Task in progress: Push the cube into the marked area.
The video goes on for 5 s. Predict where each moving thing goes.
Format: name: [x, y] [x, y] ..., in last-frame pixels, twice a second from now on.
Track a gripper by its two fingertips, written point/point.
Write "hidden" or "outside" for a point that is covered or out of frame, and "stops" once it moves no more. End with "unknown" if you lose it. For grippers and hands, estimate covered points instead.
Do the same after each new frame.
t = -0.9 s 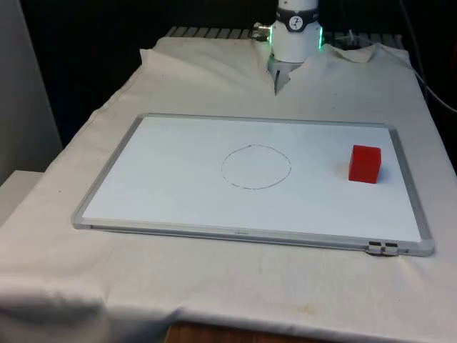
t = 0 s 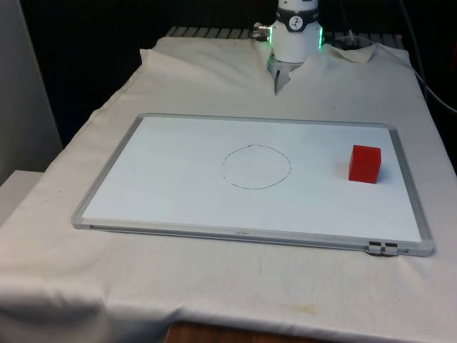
red cube: [365, 164] [365, 164] [365, 164] [365, 164] [365, 164] [365, 164] [365, 164] [365, 164] [365, 164] [353, 162] [339, 159]
black robot gripper: outside outside outside [398, 37]/[402, 37] [422, 75]/[426, 75] [441, 111]/[444, 111] [444, 140]/[448, 140] [428, 164]/[432, 164] [404, 170]/[409, 170] [379, 173]/[383, 173] [360, 167]/[364, 168]

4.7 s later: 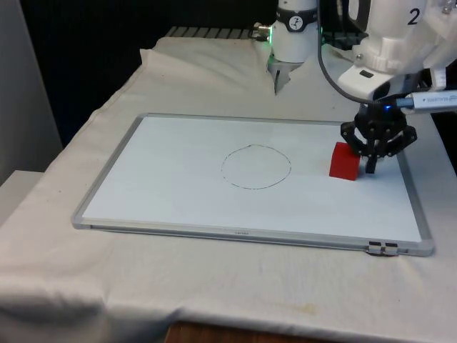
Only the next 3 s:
red cube: [346, 161] [335, 158] [322, 155] [303, 157] [287, 158] [271, 156] [266, 156]
black robot gripper: [368, 172]/[372, 173] [355, 164]/[359, 165] [341, 158]/[344, 159] [320, 162]/[324, 163] [303, 165]/[307, 167] [287, 161]/[291, 163] [289, 155]/[292, 156]

